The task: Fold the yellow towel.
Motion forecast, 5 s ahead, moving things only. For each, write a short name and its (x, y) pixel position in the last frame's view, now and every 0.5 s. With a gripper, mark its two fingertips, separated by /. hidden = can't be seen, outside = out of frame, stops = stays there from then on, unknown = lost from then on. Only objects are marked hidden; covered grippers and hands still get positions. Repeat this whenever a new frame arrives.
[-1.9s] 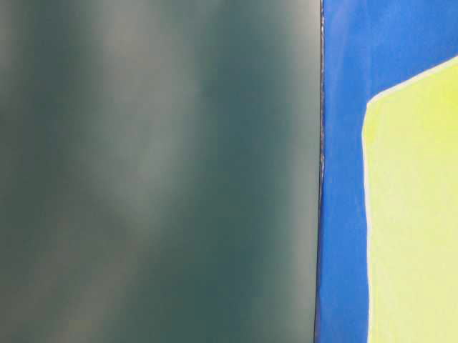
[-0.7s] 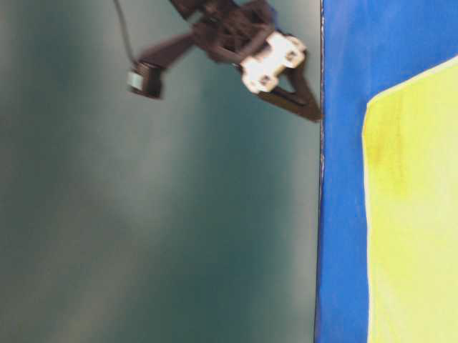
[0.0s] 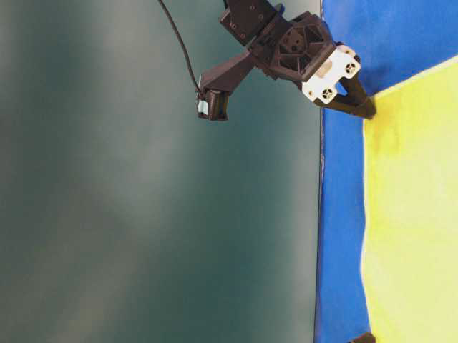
yellow towel: (414, 206) (409, 206) (411, 204) (414, 201) (428, 200) (439, 200) (442, 200) (442, 200) (442, 200) (440, 199) (425, 193)
right gripper: (373, 114)/(371, 112) (356, 114)/(354, 112) (357, 109)/(354, 107) (362, 102)/(359, 100) (408, 83)/(406, 81) (448, 62)/(447, 61) (457, 62)/(457, 64) (393, 90)/(386, 96) (434, 85)/(427, 91) (448, 82)/(443, 87) (406, 79)/(402, 81)
left gripper: (373, 337)/(369, 334) (362, 341)/(359, 339) outside outside outside outside outside outside outside outside outside

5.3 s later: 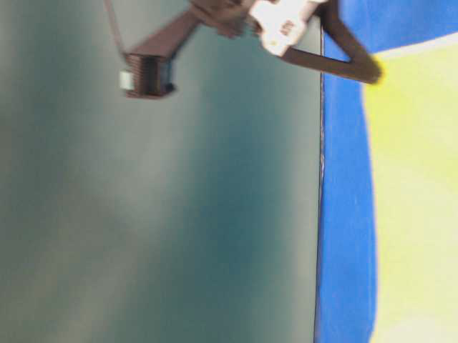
yellow towel: (415, 189) (348, 189) (347, 194) (333, 205) (364, 137) (365, 56) (390, 73) (403, 102) (400, 129) (403, 142) (409, 149)
right gripper: (378, 77)/(374, 77) (269, 63)/(264, 65) (253, 87)/(249, 89) (237, 137)/(234, 138) (233, 144)/(230, 143) (242, 91)/(239, 91) (274, 105)/(271, 105) (293, 135)/(290, 135) (300, 156)/(296, 153) (295, 154)/(291, 152) (257, 111)/(253, 112)
left gripper: outside outside outside (263, 264)/(250, 254) (290, 113)/(277, 107) (325, 8)/(312, 8) (418, 58)/(414, 60) (457, 127)/(457, 128) (457, 182)/(457, 162) (436, 195)/(415, 166) (352, 239)/(320, 215)

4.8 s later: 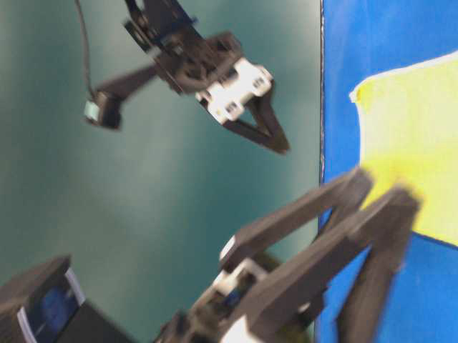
yellow towel: (409, 149) (409, 149) (409, 149) (409, 149) (409, 149) (411, 149) (411, 149) (407, 147) (398, 142) (388, 137) (394, 136)
right gripper: (288, 151)/(283, 151) (205, 43)/(200, 45) (231, 2)/(228, 2) (276, 35)/(273, 36) (322, 69)/(317, 71) (368, 99)/(365, 96) (373, 108)/(372, 103) (362, 104)/(360, 102) (336, 95)/(334, 95) (311, 86)/(307, 88) (337, 59)/(333, 61)
left gripper: (411, 193)/(365, 173) (251, 317)/(242, 286) (242, 338)/(235, 332) (282, 283)/(276, 279) (323, 227)/(319, 223) (370, 199)/(365, 194) (369, 205)/(364, 201) (359, 209)/(355, 206) (340, 207)/(336, 204) (321, 205)/(317, 202) (364, 229)/(358, 225)

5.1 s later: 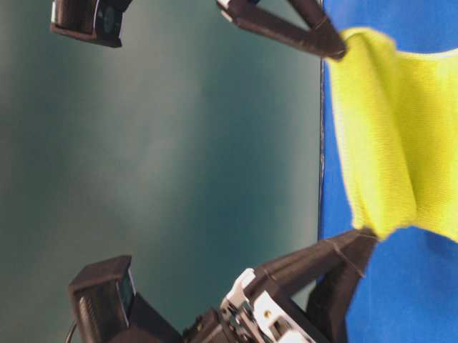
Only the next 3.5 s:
yellow towel: (396, 136) (431, 136) (432, 137) stops
right gripper: (343, 53)/(339, 55) (435, 52)/(430, 56) (420, 44)/(409, 54) (404, 36)/(387, 53) (391, 29)/(369, 51) outside outside outside
left gripper: (374, 234)/(367, 230) (457, 257)/(455, 252) (435, 276)/(421, 260) (412, 294)/(386, 268) (393, 309)/(357, 274) outside outside outside

